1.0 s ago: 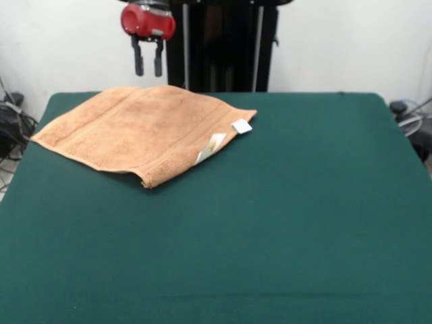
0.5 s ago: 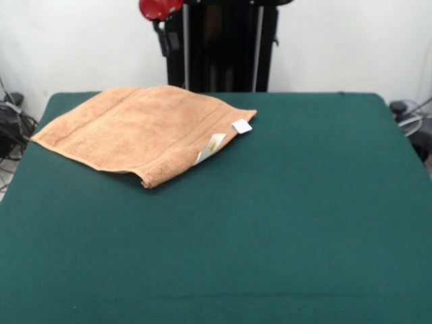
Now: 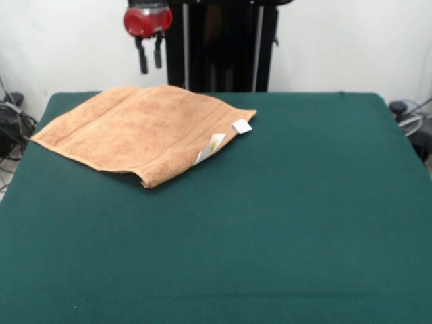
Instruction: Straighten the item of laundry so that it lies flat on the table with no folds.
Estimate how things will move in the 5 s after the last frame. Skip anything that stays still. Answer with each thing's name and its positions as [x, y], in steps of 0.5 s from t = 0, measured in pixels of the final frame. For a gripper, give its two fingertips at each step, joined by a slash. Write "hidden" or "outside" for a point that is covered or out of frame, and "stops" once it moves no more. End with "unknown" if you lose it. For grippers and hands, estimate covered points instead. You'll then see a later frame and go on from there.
gripper: [159, 66]/[150, 71] [147, 103]/[133, 105] [139, 129]/[125, 130] [139, 129]/[126, 131] [139, 129]/[128, 133] [139, 129]/[130, 134] [139, 129]/[131, 135] [138, 129]/[132, 136] stops

